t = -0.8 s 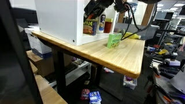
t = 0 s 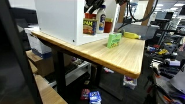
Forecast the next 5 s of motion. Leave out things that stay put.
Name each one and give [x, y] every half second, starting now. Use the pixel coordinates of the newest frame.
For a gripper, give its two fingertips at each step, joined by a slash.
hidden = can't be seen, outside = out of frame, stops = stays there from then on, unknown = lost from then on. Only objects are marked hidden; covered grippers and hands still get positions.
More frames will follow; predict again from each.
gripper: [90, 13]/[84, 12] [90, 15]/[88, 14] [94, 15]/[93, 15] [104, 19]/[104, 19] [108, 20]/[108, 20] [113, 17]/[113, 17] [121, 16]/[121, 16] [135, 13]/[135, 12] [140, 12]/[140, 12] [138, 12]/[140, 12] [137, 12]/[139, 10]

